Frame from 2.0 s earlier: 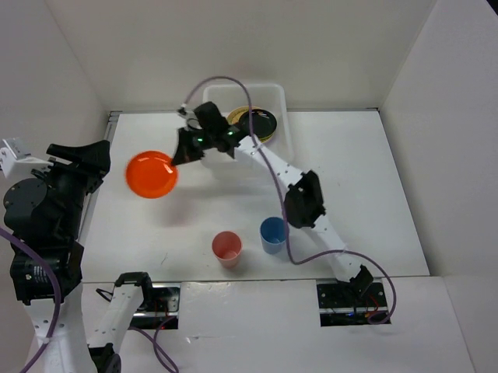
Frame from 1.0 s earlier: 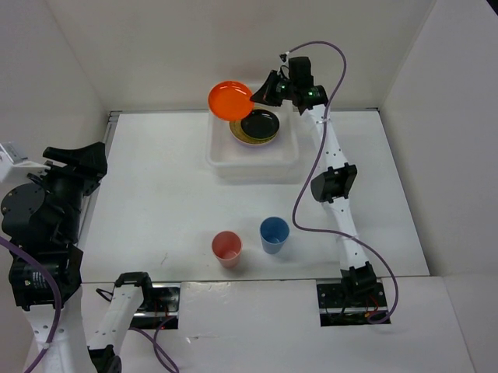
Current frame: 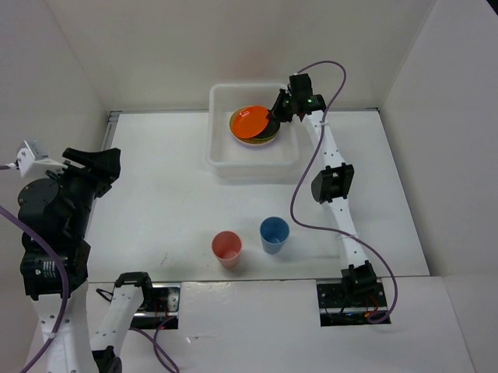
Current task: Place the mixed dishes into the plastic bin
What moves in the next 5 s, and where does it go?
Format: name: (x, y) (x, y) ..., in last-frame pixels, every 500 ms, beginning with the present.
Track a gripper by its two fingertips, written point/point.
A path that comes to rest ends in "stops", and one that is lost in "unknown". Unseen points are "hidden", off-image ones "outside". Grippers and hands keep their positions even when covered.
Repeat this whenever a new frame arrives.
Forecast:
orange plate: (251, 122) (256, 124) (260, 123) stops
pink cup: (226, 249) (226, 249) (226, 249) (226, 249) (226, 249) (226, 249) (226, 249) (226, 232) (237, 142) (218, 122) (234, 143)
robot's left gripper: (106, 159)/(117, 148) (135, 156)/(144, 150) (177, 183)/(186, 181) (186, 195)/(196, 195) (207, 213)/(217, 216) (216, 226)/(225, 231) (217, 238)/(224, 241) (211, 238)/(211, 238) (225, 140)/(225, 140) (206, 122)/(206, 122) (221, 141)/(221, 141)
robot's right gripper: (267, 118)/(268, 118) (262, 111)/(275, 118) (282, 59)/(304, 67) (287, 96)/(313, 103) (326, 139)/(352, 147) (316, 148)/(340, 155) (312, 147)/(335, 153) (311, 147)/(334, 154) (303, 157)/(325, 163) (297, 177)/(318, 181) (295, 186)/(316, 188)

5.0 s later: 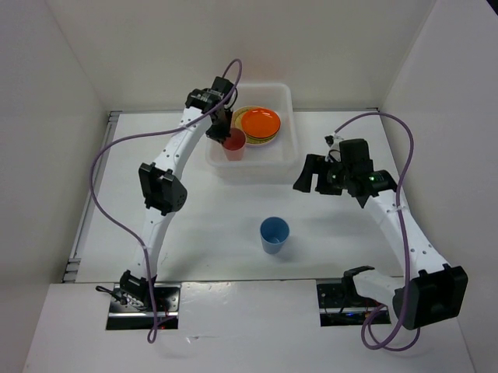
blue cup: (274, 235) (274, 235) (274, 235) (274, 235) (270, 224) (259, 197) (258, 166) (264, 145) (265, 141) (265, 144) (265, 148)
robot's left gripper: (221, 142)/(221, 142) (221, 146)/(221, 146) (217, 148)/(226, 149) (215, 133)/(230, 135) (223, 108)/(240, 109) (219, 93)/(238, 94) (193, 95)/(214, 96) (175, 120)/(196, 121) (179, 123)/(200, 125) (179, 125)/(201, 127) (182, 136)/(204, 138)
robot's right gripper: (294, 186)/(315, 188) (285, 194)/(306, 194) (277, 206)/(297, 204) (270, 217)/(290, 213) (276, 220)/(282, 219) (278, 210)/(278, 210) (286, 135)/(286, 135) (280, 134)/(280, 134) (278, 143)/(278, 143) (275, 149)/(279, 149) (267, 126)/(293, 127)

